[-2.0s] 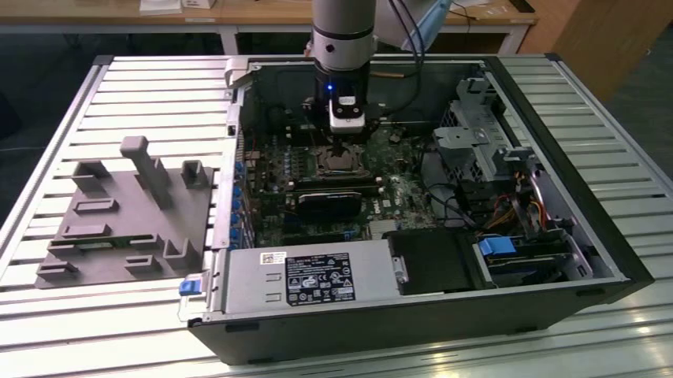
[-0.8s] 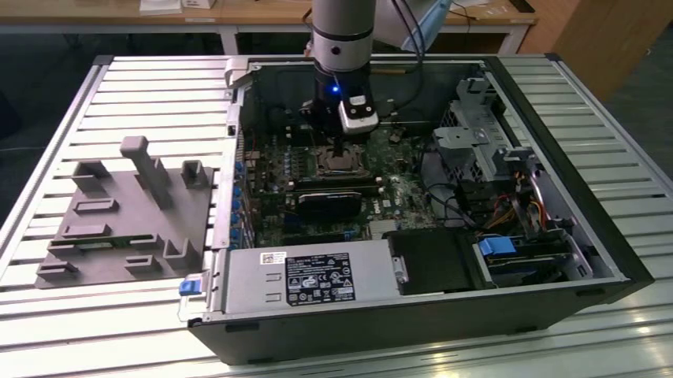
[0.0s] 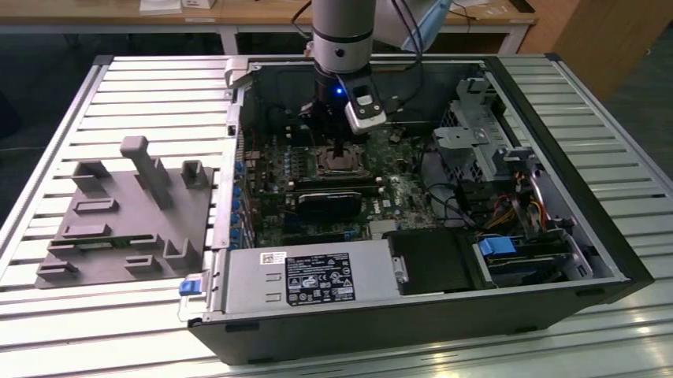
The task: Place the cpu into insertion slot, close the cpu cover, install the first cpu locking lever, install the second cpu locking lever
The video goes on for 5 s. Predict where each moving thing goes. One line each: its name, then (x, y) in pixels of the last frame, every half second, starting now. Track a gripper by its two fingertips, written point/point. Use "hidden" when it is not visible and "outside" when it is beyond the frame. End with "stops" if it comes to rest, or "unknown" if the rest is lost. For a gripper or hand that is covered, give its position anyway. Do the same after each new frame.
gripper: (339, 158)/(339, 158) (338, 158)/(338, 158) (337, 156)/(337, 156) (336, 157)/(336, 157) (334, 159)/(333, 159) (329, 160)/(329, 160) (327, 160)/(327, 160) stops

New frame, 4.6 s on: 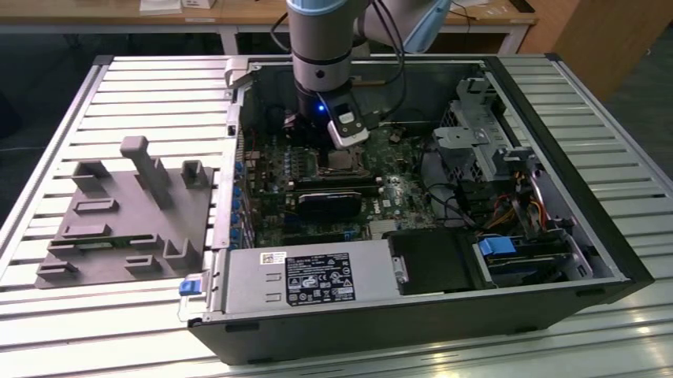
gripper: (325, 164)/(325, 164) (325, 164)/(325, 164) (325, 164)/(325, 164) (326, 164)/(326, 164) (326, 164)/(326, 164) (326, 162)/(326, 162) (329, 162)/(329, 162) (335, 161)/(335, 161) (339, 161)/(339, 161) (339, 158)/(339, 158) (340, 154)/(340, 154)

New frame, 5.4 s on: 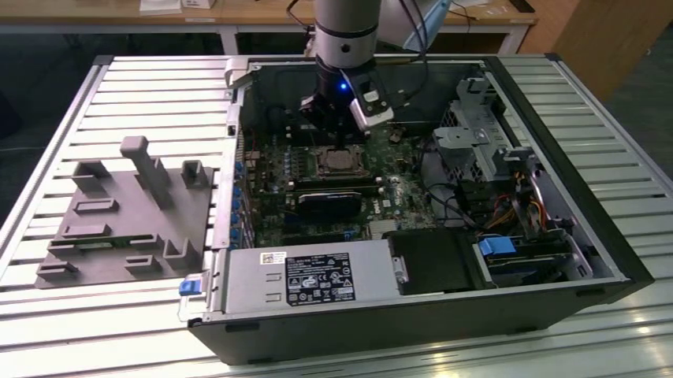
gripper: (340, 150)/(340, 150) (340, 147)/(340, 147) (341, 147)/(340, 147) (341, 147)/(340, 147) (341, 147)/(340, 147) (338, 147)/(338, 147) (333, 147)/(333, 147) (326, 147)/(326, 147) (317, 148)/(317, 148) (311, 148)/(311, 148) (308, 147)/(308, 147)

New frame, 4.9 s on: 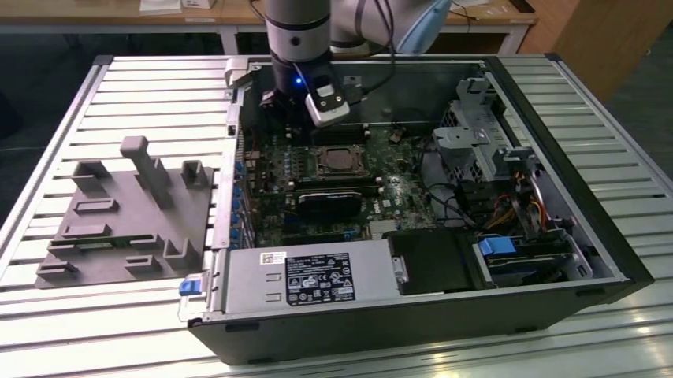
second metal cpu locking lever: (311, 135) (311, 135) (311, 135) (311, 135) (312, 136) (319, 137) (325, 138) (331, 139) stops
gripper: (309, 147)/(309, 147) (306, 144)/(306, 144) (303, 139)/(303, 139) (301, 133)/(301, 133) (300, 130)/(300, 130) (303, 130)/(303, 130) (310, 129)/(310, 129) (321, 129)/(321, 129) (329, 129)/(329, 129) stops

